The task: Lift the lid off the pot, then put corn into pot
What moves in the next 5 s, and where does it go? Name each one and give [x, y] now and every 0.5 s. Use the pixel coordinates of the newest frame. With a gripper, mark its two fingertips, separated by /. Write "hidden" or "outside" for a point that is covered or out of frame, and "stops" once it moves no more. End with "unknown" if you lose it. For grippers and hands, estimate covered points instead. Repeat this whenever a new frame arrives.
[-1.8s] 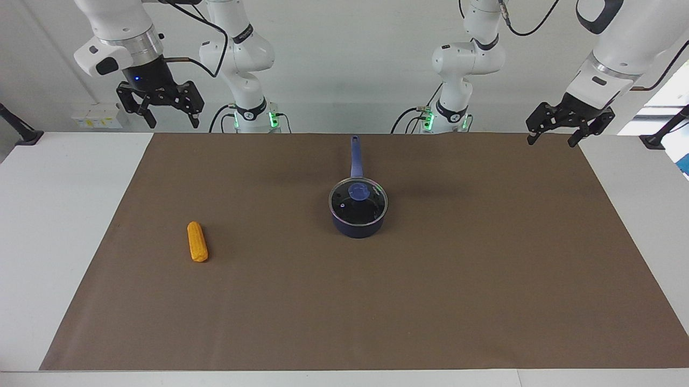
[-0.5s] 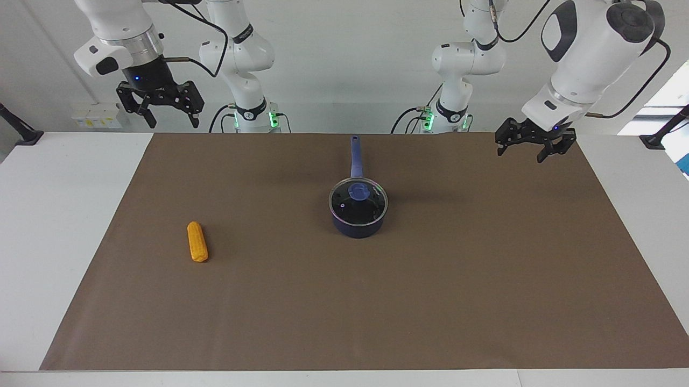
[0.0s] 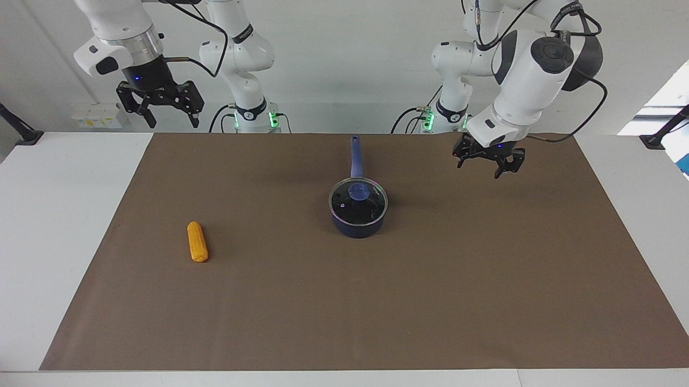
yellow corn cob: [197, 242] [197, 242] [197, 242] [197, 242] [197, 242] [197, 242] [199, 242] [193, 221] [231, 189] [289, 182] [332, 195]
glass lid with blue knob: [358, 200] [358, 200] [358, 200] [358, 200] [358, 200] [360, 200] [363, 202] [388, 212] [437, 227] [472, 233] [503, 235]
robot's left gripper: [460, 167]/[494, 176] [413, 182]/[444, 189] [366, 190]/[396, 190] [345, 193]/[375, 189] [345, 199]/[373, 193] [351, 199]/[368, 196] [352, 201]/[370, 197] [375, 208]/[394, 206] [426, 223]/[446, 223] [466, 230]/[486, 233] [516, 231]/[536, 235]
robot's right gripper: [155, 125]/[195, 125] [159, 146]/[199, 144] [174, 204]/[211, 196] [181, 228]/[215, 216] [184, 249]/[213, 233] [186, 251]/[214, 234] [196, 249]/[207, 242] [188, 230]/[200, 225] [222, 190]/[236, 187] [289, 180]/[302, 178] [334, 196]/[346, 193]

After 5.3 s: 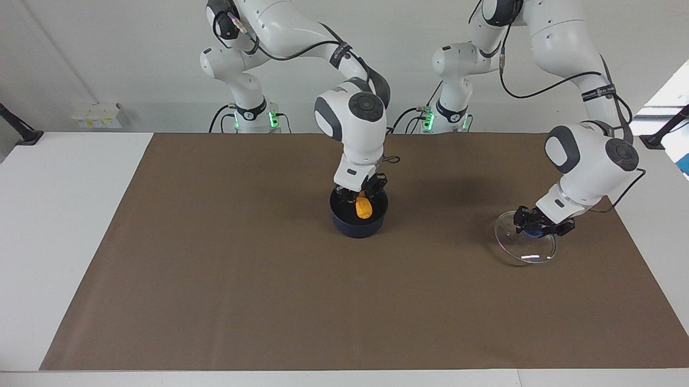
robot's left gripper: [518, 232]/[537, 237] [509, 235]/[534, 240] [508, 238]/[538, 242] [505, 226]/[537, 227] [519, 195]/[553, 194] [526, 178]/[561, 178] [529, 151]/[566, 151] [525, 139]/[561, 139] stops
robot's right gripper: [354, 206]/[365, 203] [354, 208]/[365, 205] [354, 210]/[365, 207] [352, 212]/[367, 207] [346, 211]/[373, 203] [318, 203]/[351, 198] [250, 189]/[287, 190] [209, 148]/[247, 152] [177, 121]/[217, 124] [154, 119]/[193, 121] [153, 122]/[193, 122]

